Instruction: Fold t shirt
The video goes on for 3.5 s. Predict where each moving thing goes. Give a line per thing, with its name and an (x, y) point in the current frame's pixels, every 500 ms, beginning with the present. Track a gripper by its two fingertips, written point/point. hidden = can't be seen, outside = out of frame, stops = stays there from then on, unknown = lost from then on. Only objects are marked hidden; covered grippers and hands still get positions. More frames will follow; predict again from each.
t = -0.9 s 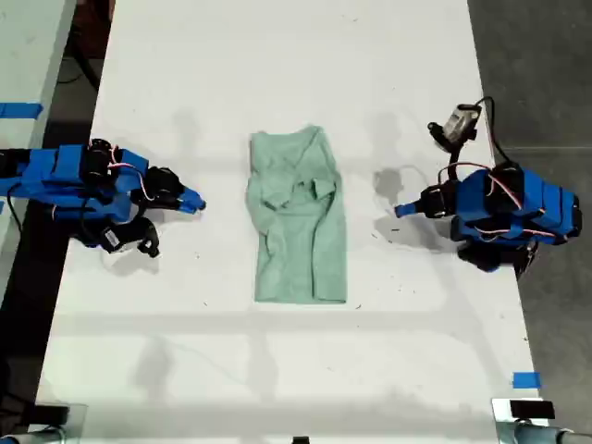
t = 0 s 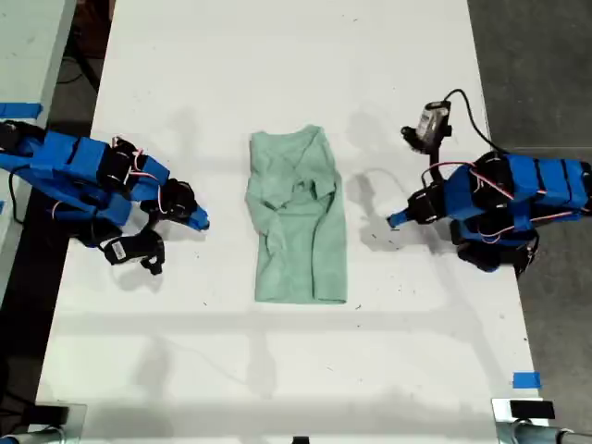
mint green t-shirt: (298, 217) (298, 217) (298, 217) (297, 219) (292, 229) (291, 211) (291, 193) (290, 190)
robot's left gripper: (215, 228)/(215, 228) (264, 290)/(249, 285) (268, 296)/(250, 289) (265, 295)/(254, 292) (276, 310)/(275, 309) (293, 259)/(292, 258) (296, 167)/(291, 168) (240, 104)/(222, 115)
robot's right gripper: (393, 221)/(391, 221) (360, 258)/(343, 269) (363, 267)/(344, 279) (347, 274)/(331, 284) (334, 284)/(333, 285) (322, 237)/(320, 238) (321, 165)/(310, 169) (381, 120)/(364, 120)

